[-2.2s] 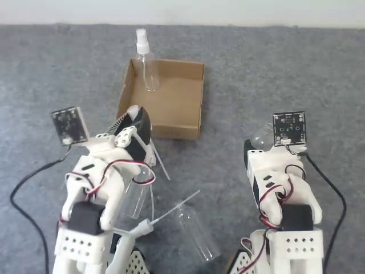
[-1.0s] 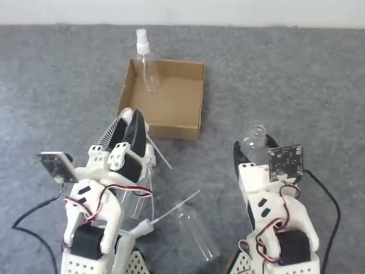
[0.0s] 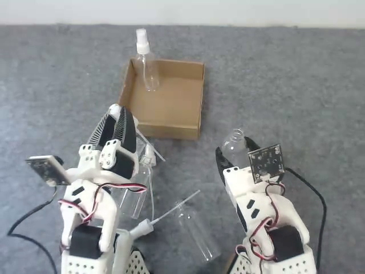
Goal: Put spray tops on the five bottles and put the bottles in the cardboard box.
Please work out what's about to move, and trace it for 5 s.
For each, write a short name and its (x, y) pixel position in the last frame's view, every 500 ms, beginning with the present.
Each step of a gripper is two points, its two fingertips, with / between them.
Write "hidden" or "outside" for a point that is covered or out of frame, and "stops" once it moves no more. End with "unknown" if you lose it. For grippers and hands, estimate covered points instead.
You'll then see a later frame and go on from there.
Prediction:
white spray top: (131, 126) (131, 126) (127, 115) (126, 106) (137, 105) (150, 110) (162, 116) (176, 125) (181, 131) (191, 139) (196, 144)
clear plastic bottle: (235, 157) (227, 159) (224, 158) (219, 159) (213, 163) (210, 166) (209, 166) (208, 163) (208, 163) (209, 162) (211, 162)
left gripper: (111, 110)/(124, 106) (111, 110)/(124, 106) (103, 101)/(119, 97) (99, 94)/(116, 91) (111, 94)/(130, 93) (127, 98)/(147, 98) (140, 101)/(159, 103) (158, 107)/(175, 111) (165, 111)/(182, 115) (177, 122)/(194, 126) (183, 125)/(198, 130)
right gripper: (218, 147)/(245, 136) (211, 150)/(237, 138) (207, 150)/(232, 138) (202, 152)/(226, 137) (195, 158)/(216, 140) (191, 162)/(210, 142) (190, 164)/(208, 142) (188, 159)/(205, 136) (188, 159)/(204, 136) (190, 159)/(207, 135) (192, 159)/(208, 135)

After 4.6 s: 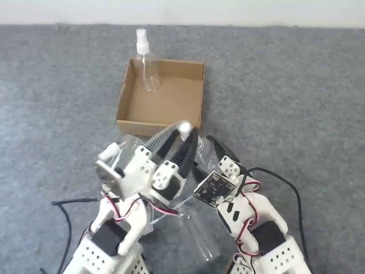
white spray top: (193, 140) (197, 144) (201, 147) (205, 149) (209, 146) (219, 139) (227, 136) (232, 135) (236, 133) (237, 124) (242, 117)
clear plastic bottle: (210, 162) (212, 162) (213, 161) (215, 161) (219, 158) (226, 155) (232, 153) (234, 153) (236, 152) (236, 139) (237, 128)
left gripper: (180, 124)/(196, 128) (184, 125)/(199, 130) (187, 129)/(204, 135) (191, 132)/(208, 141) (185, 131)/(204, 139) (177, 128)/(198, 137) (164, 124)/(184, 131) (134, 117)/(149, 120) (104, 110)/(113, 108) (91, 110)/(100, 107) (91, 110)/(100, 107)
right gripper: (190, 159)/(207, 135) (192, 159)/(209, 135) (194, 158)/(211, 135) (196, 157)/(213, 134) (200, 153)/(218, 132) (207, 146)/(229, 129) (214, 142)/(237, 128) (216, 140)/(241, 128) (218, 138)/(245, 129) (218, 127)/(248, 117) (221, 118)/(253, 109)

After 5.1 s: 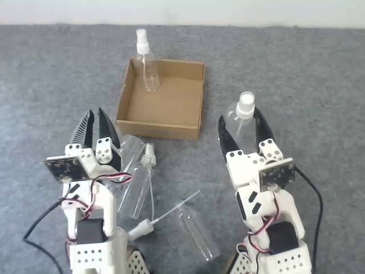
white spray top: (243, 115) (237, 111) (222, 82) (205, 62) (197, 50) (190, 47) (187, 50) (184, 53) (180, 56) (174, 59) (177, 58)
clear plastic bottle: (237, 126) (225, 116) (218, 99) (204, 80) (194, 67) (189, 63) (187, 66) (184, 69) (181, 71) stops
right gripper: (221, 116)/(255, 107) (214, 112)/(254, 104) (199, 86)/(234, 73) (186, 68)/(215, 56) (178, 56)/(206, 47) (174, 55)/(200, 46) (172, 58)/(197, 50) (170, 61)/(193, 53) (167, 64)/(188, 55) (163, 66)/(182, 54) (164, 65)/(185, 54)

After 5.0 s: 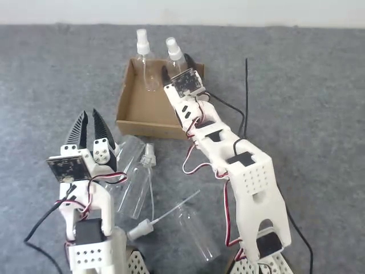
left gripper: (85, 111)/(94, 108) (85, 111)/(94, 108) (84, 111)/(94, 108) (84, 111)/(93, 108) (80, 111)/(89, 109) (77, 112)/(86, 109) (74, 112)/(83, 110) stops
right gripper: (164, 65)/(185, 54) (166, 70)/(192, 59) (169, 74)/(196, 64) (173, 78)/(200, 68) (176, 96)/(204, 84) (179, 113)/(209, 101) (184, 133)/(214, 119) (179, 179)/(206, 161) (177, 201)/(205, 184) (178, 223)/(204, 207) (181, 233)/(205, 218)

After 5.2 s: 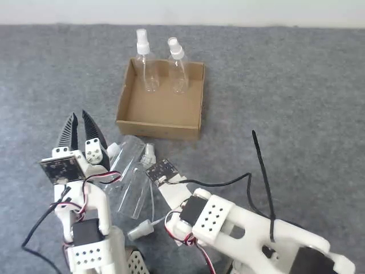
clear plastic bottle: hidden (196, 220) (207, 204) (214, 190) (215, 182) (218, 175) (223, 170) (229, 166) (232, 163) stops
left gripper: (74, 112)/(83, 110) (74, 112)/(83, 110) (73, 112)/(83, 110) (73, 112)/(82, 110) (73, 112)/(83, 110) (82, 115)/(92, 114) (104, 123)/(115, 124) (126, 131)/(138, 134) (140, 137)/(155, 141) (143, 142)/(163, 147) (143, 147)/(171, 154)
right gripper: (182, 234)/(205, 220) (183, 225)/(205, 213) (195, 204)/(218, 194) (199, 188)/(225, 179) (197, 177)/(225, 168) (198, 168)/(229, 160) (205, 162)/(236, 155) (213, 156)/(243, 151) (217, 152)/(247, 148) stops

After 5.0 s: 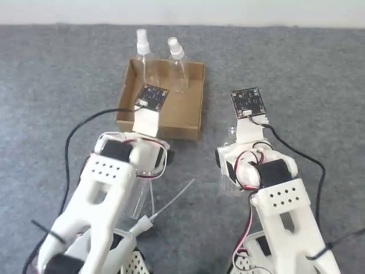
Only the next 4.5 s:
clear plastic bottle: (232, 163) (232, 163) (232, 163) (232, 163) (232, 163) (233, 165) (231, 167) (227, 168) (220, 172) (218, 170)
white spray top: (150, 171) (150, 171) (150, 171) (149, 171) (146, 170) (142, 169) (141, 166) (139, 160) (127, 147) (119, 144)
white spray top: (153, 216) (153, 216) (153, 216) (153, 216) (149, 214) (142, 210) stops
clear plastic bottle: (135, 190) (135, 190) (135, 190) (134, 190) (131, 190) (127, 191) stops
left gripper: (143, 147)/(171, 154) (143, 150)/(173, 157) (137, 150)/(165, 156) (136, 149)/(159, 153) (139, 147)/(154, 149) (141, 145)/(153, 147) (139, 142)/(154, 144) (135, 139)/(150, 141) (122, 128)/(136, 128) (112, 124)/(128, 124)
right gripper: (217, 152)/(247, 148) (217, 152)/(247, 148) (217, 152)/(247, 148) (217, 152)/(247, 148) (217, 152)/(247, 149) (218, 154)/(247, 150) (216, 156)/(246, 152) (211, 158)/(241, 152) (202, 164)/(233, 155) (202, 162)/(232, 152)

